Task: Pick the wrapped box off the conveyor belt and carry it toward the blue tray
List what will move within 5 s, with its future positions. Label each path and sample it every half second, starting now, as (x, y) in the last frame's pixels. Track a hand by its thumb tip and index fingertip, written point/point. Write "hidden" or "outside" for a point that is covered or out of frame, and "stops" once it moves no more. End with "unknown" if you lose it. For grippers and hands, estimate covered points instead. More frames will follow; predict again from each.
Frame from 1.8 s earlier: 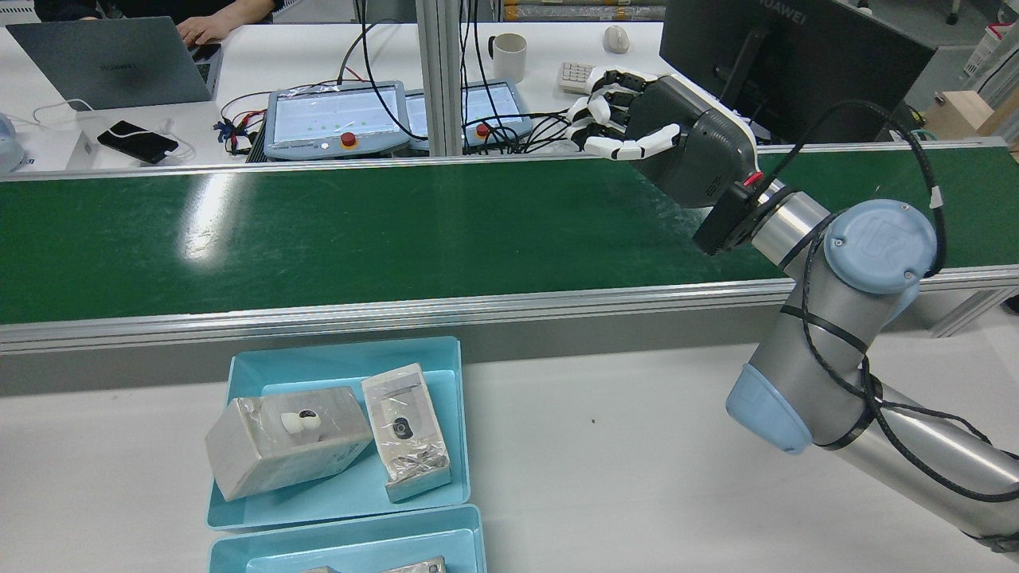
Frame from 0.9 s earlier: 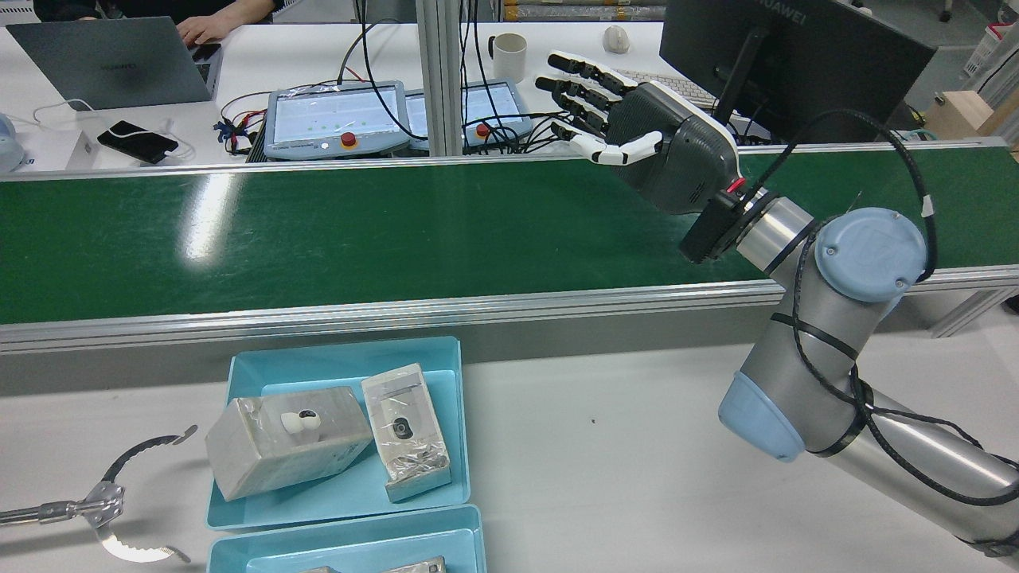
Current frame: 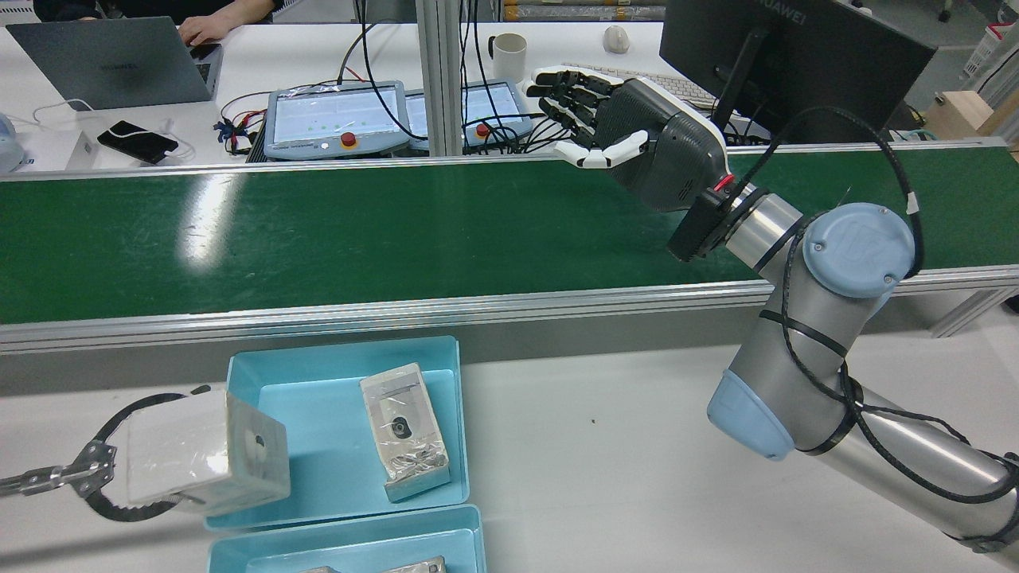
large plastic-wrapped white box: (207, 454) (223, 548) (194, 569) (47, 312) (8, 224) (14, 215) (23, 206) (38, 203) (55, 200) (74, 198) (94, 197)
black and white robot hand: (557, 148)/(535, 78) (636, 155)/(579, 71) (669, 156)/(608, 74) (663, 156)/(614, 69) (683, 162)/(640, 72) (716, 157)/(669, 68) (741, 149)/(690, 62) (744, 147)/(694, 61) (749, 141)/(700, 57) (753, 129)/(706, 44) (750, 119)/(707, 34)

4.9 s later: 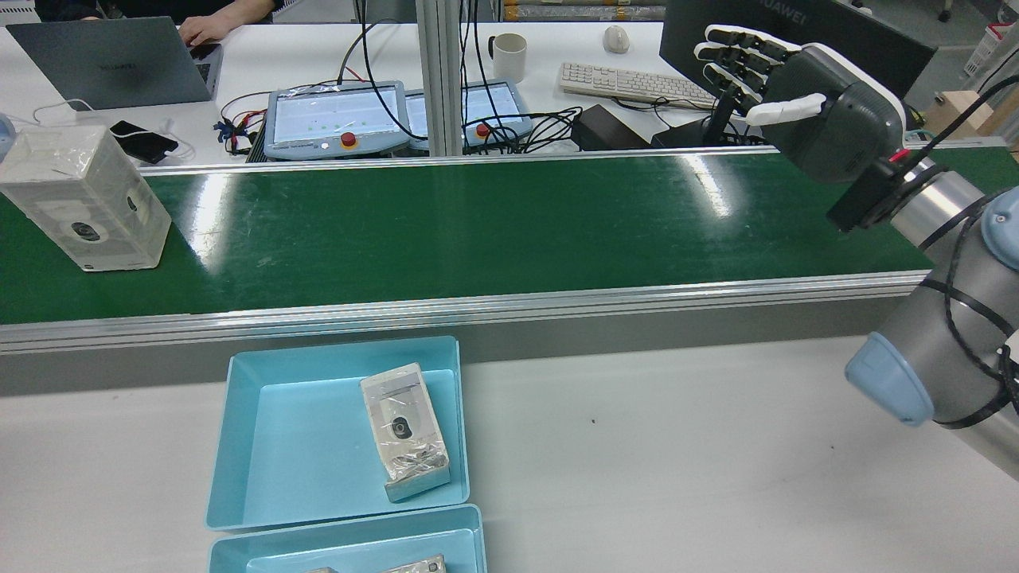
large plastic-wrapped white box: (86, 197) (113, 196) (139, 196) (163, 195) (190, 193) (216, 192) (240, 191) (266, 190) (291, 189) (313, 188) (337, 187)
black and white robot hand: (748, 118)/(707, 33) (753, 121)/(708, 36) (756, 123)/(709, 38) (720, 120)/(679, 49) (587, 168)/(566, 93) (566, 169)/(552, 91) (590, 148)/(578, 69) (589, 148)/(577, 69) (578, 161)/(563, 74) (576, 162)/(559, 78) (577, 167)/(558, 86)

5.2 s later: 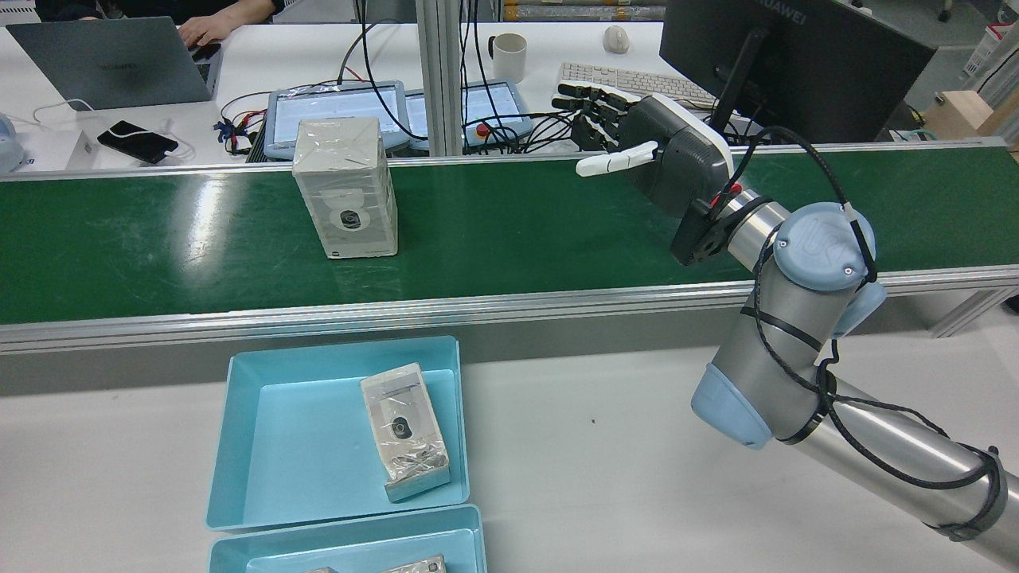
large plastic-wrapped white box: (346, 186) (370, 185) (394, 184) (419, 183) (444, 182) (468, 181) (491, 181) (495, 186) (506, 172) (482, 200) (382, 331)
black and white robot hand: (578, 169)/(559, 88) (574, 176)/(557, 95) (568, 183)/(553, 102) (551, 189)/(536, 110) (533, 195)/(520, 119) (515, 202)/(504, 127) (491, 208)/(487, 136) (486, 218)/(482, 143) (504, 197)/(495, 118) (486, 197)/(471, 122) (369, 332)/(359, 254)

